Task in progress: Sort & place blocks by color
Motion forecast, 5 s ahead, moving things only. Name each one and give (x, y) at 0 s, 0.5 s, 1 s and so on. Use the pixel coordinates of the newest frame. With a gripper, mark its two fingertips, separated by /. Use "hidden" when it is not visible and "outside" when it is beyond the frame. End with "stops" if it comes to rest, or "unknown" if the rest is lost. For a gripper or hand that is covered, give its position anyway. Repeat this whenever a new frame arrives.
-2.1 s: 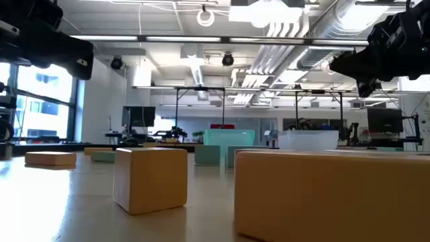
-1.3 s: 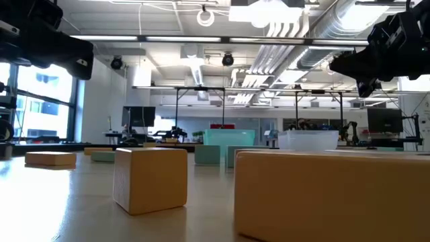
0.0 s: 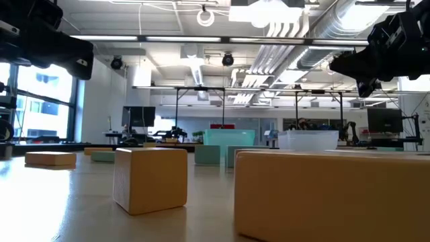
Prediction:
robot's left gripper: (94, 49)/(94, 49) (94, 49)/(94, 49) (93, 49)/(93, 49) (93, 49)/(93, 49) (103, 55)/(103, 55) (107, 57)/(107, 57) stops
robot's right gripper: (330, 67)/(330, 67) (330, 67)/(330, 67) (329, 68)/(329, 68) (330, 64)/(330, 64) (329, 54)/(329, 54) (339, 19)/(334, 29) (331, 40)/(324, 46) (340, 85)/(328, 88) (356, 126)/(337, 126) (360, 153)/(339, 149) (361, 165)/(347, 162)

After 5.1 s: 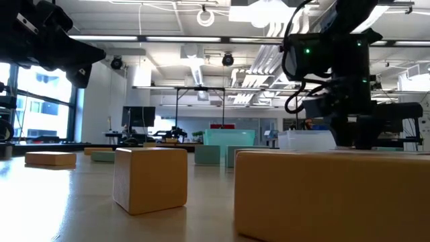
pale pink block: (351, 155) (321, 125) (288, 88) (290, 96) (300, 117) (303, 130) hidden hidden hidden hidden hidden
flat green block: (105, 157) (105, 157) (105, 157) (105, 157) (105, 157) (105, 157) (105, 157) (105, 157) (105, 157) (106, 147) (90, 111)
robot's left gripper: (107, 56)/(107, 56) (108, 58)/(105, 55) (115, 52)/(112, 49) (119, 32)/(116, 27) (137, 55)/(134, 52) (146, 95)/(139, 94) (136, 122)/(127, 123) (127, 144)/(114, 146) (123, 161)/(110, 164) (128, 151)/(122, 152) (116, 115)/(109, 114)
robot's right gripper: (358, 164)/(348, 161) (321, 133)/(315, 130) (277, 86)/(279, 83) (283, 94)/(287, 94) (294, 121)/(298, 120) (298, 136)/(302, 135) (300, 136)/(306, 134) (303, 116)/(308, 115) (300, 86)/(305, 87) (295, 60)/(300, 62) (291, 49)/(294, 53)

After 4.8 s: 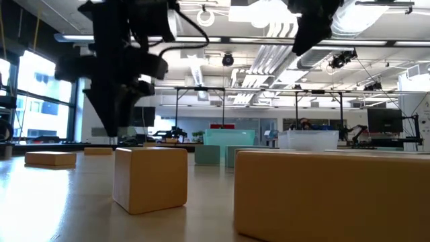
flat green block: (110, 132) (61, 79) hidden hidden hidden hidden hidden hidden hidden hidden hidden
robot's left gripper: (125, 133)/(119, 134) (78, 88)/(69, 85) outside outside outside outside outside outside outside outside outside
robot's right gripper: (292, 53)/(296, 56) (286, 41)/(289, 46) (283, 28)/(285, 36) (287, 18)/(288, 30) (299, 29)/(298, 45) outside/(269, 0) outside outside outside outside outside

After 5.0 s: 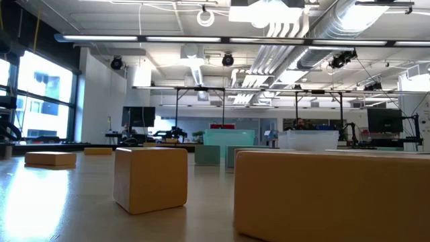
long orange block: (346, 200) (346, 199) (346, 197) (348, 160) (257, 30) (224, 24) (225, 55) (230, 85) (227, 112) hidden hidden
robot's left gripper: outside outside outside outside outside (66, 82)/(50, 76) (117, 93)/(112, 97) (134, 97)/(134, 104) (137, 110)/(137, 110) (136, 121)/(135, 122) (133, 143)/(129, 145)
robot's right gripper: outside (385, 80)/(343, 130) (405, 225)/(358, 205) (406, 196)/(376, 194) outside (225, 27)/(228, 28) (227, 62)/(230, 61) (232, 82)/(235, 83) (228, 117)/(230, 118) (227, 131)/(229, 132) (227, 131)/(230, 132)

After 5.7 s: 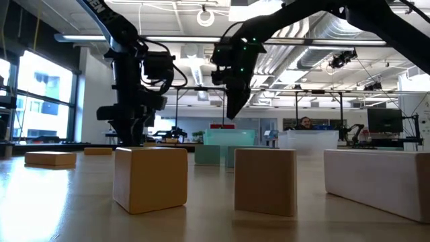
flat green block: hidden hidden hidden (137, 134) (104, 106) hidden hidden hidden hidden hidden hidden
robot's left gripper: (138, 142)/(131, 146) (136, 149)/(127, 153) (134, 150)/(130, 152) (139, 133)/(137, 134) (109, 105)/(104, 105) (52, 91)/(44, 88) outside outside outside outside outside
robot's right gripper: (228, 118)/(230, 119) (224, 106)/(227, 108) (229, 107)/(232, 108) (231, 90)/(233, 93) (238, 88)/(241, 91) (240, 84)/(242, 89) (242, 71)/(246, 77) (250, 51)/(257, 58) (245, 41)/(256, 50) (211, 42)/(221, 52) (171, 42)/(178, 47)

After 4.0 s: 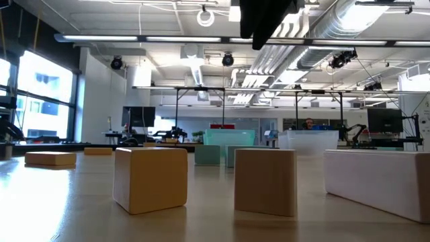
robot's left gripper: outside outside outside outside (31, 56)/(1, 38) (60, 60)/(51, 45) (83, 64)/(83, 53) (92, 67)/(93, 60) (98, 68)/(93, 67) (94, 80)/(83, 78) (92, 101)/(77, 101)
robot's right gripper: (245, 41)/(256, 50) (211, 42)/(221, 52) (171, 42)/(178, 47) (163, 45)/(169, 47) (168, 38)/(174, 40) (168, 38)/(174, 41) (169, 54)/(173, 56) (168, 78)/(170, 81) (184, 76)/(184, 76) (200, 50)/(202, 49) (208, 36)/(212, 35)

